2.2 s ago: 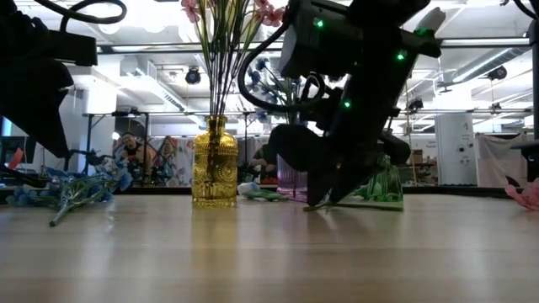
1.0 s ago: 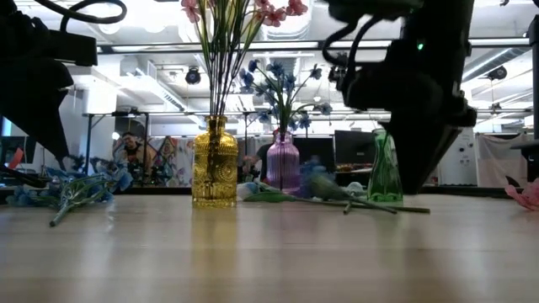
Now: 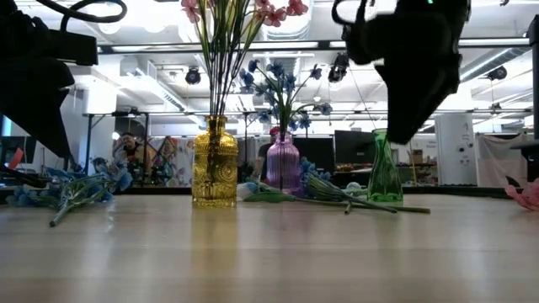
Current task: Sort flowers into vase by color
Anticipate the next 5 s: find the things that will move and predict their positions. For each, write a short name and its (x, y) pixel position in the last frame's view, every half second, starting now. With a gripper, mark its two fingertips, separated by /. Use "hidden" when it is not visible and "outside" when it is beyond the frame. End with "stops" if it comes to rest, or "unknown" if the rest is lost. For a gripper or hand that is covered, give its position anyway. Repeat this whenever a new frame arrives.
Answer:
white tulip with long stem: (313, 199) (313, 199) (313, 200) (315, 200) (338, 197) (362, 193) (364, 200) (362, 209) stops
blue flower bunch: (335, 189) (335, 189) (335, 189) (336, 189) (342, 186) (348, 182) (348, 186) (347, 192) stops
white tulip with pale stem: (353, 195) (353, 195) (353, 195) (355, 194) (364, 191) (373, 187) (376, 191) (377, 198) stops
robot's right gripper: (394, 143)/(401, 144) (396, 210)/(397, 206) (395, 211)/(395, 209) (422, 216)/(422, 216) (510, 194)/(510, 194) outside outside (388, 113)/(387, 124) (339, 144)/(343, 149) (326, 174)/(333, 172) (325, 208)/(333, 200)

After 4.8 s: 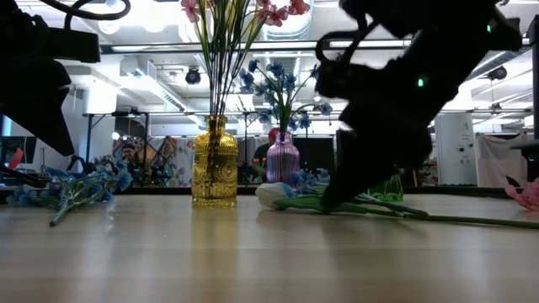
white tulip with long stem: (362, 209) (359, 209) (357, 209) (354, 210) (341, 129) (333, 57) (345, 22) (365, 2) (398, 2) (383, 2) (372, 15)
blue flower bunch: (347, 192) (347, 192) (347, 192) (347, 192) (358, 195) (366, 198) stops
white tulip with pale stem: (377, 198) (377, 198) (377, 198) (377, 198) (391, 202) (403, 205) stops
robot's left gripper: (63, 143)/(68, 152) (64, 143)/(68, 152) (64, 143)/(69, 152) (64, 143)/(68, 152) (65, 143)/(69, 152) (65, 143)/(69, 152) (66, 143)/(70, 151) (69, 145)/(74, 151) (59, 151)/(65, 156) (48, 155)/(55, 159) (49, 155)/(57, 159)
robot's right gripper: (326, 205)/(333, 197) (318, 197)/(328, 191) (338, 221)/(345, 214) (339, 217)/(340, 217) (319, 128)/(320, 128) (276, 20)/(276, 22) outside outside outside outside outside

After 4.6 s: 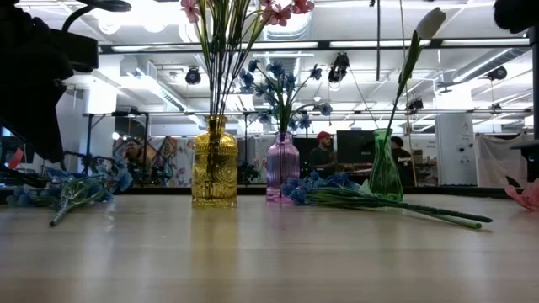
white tulip with long stem: (378, 2) (370, 19) (363, 35) (361, 50) (362, 57) (364, 74) (364, 105) (363, 109) stops
robot's left gripper: (48, 155)/(56, 159) (49, 155)/(57, 159) (49, 155)/(58, 158) (49, 155)/(58, 158) (49, 155)/(58, 158) (49, 155)/(57, 159) (48, 155)/(56, 159) (14, 159)/(20, 162) outside/(20, 105) outside (24, 160)/(70, 160)
robot's right gripper: outside (354, 0)/(354, 0) (352, 11)/(352, 11) (349, 21)/(350, 21) (351, 27)/(352, 27) (348, 39)/(351, 39) (353, 38)/(366, 37) (362, 36)/(385, 32) (363, 24)/(387, 18) (364, 6)/(387, 0) (365, 5)/outside

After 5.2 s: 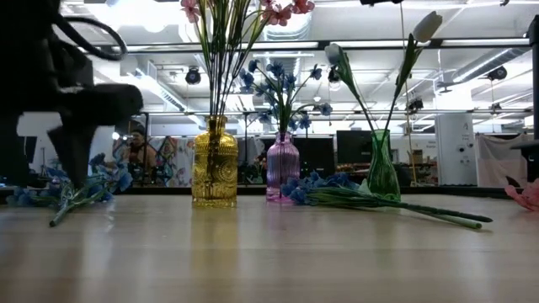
blue flower bunch: (72, 192) (82, 193) (92, 195) (79, 176) (79, 102) hidden hidden hidden hidden hidden hidden
robot's left gripper: (29, 181)/(77, 182) (34, 205)/(77, 207) (48, 212)/(52, 212) (13, 180)/(13, 180) outside outside outside outside outside outside outside
robot's right gripper: (362, 3)/outside (361, 1)/outside (362, 0)/outside (362, 2)/outside (373, 2)/(388, 2) outside outside outside outside outside outside

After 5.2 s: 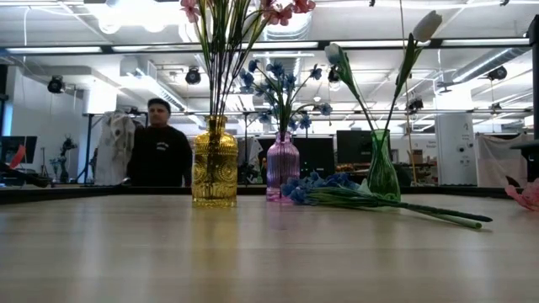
blue flower bunch: hidden (383, 1) (385, 9) (383, 16) (380, 20) (376, 11) (365, 2) (319, 13) (303, 34) (299, 41) (296, 45)
robot's right gripper: outside outside (378, 24)/(379, 25) (376, 42)/(377, 42) (372, 47)/(374, 47) (374, 49)/(375, 49) (359, 14)/(360, 15) (308, 26)/(309, 27) (295, 53)/(296, 53) (294, 58)/(295, 58) (292, 63)/(293, 63)

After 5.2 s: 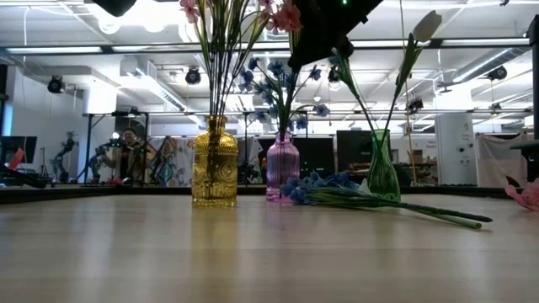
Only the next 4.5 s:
blue flower bunch: (295, 46) (292, 49) (293, 51) (291, 63) (284, 89) (280, 98) stops
robot's left gripper: outside outside outside outside outside outside outside (150, 8)/(150, 8) (140, 27)/(140, 27) (137, 32)/(137, 32)
robot's right gripper: (291, 66)/(293, 67) (287, 68)/(296, 72) (292, 64)/(305, 69) (291, 60)/(300, 64) (288, 73)/(290, 74) (303, 78)/(306, 79) (330, 61)/(334, 67) (379, 33)/(384, 48) outside/(492, 16) (443, 41)/(456, 53)

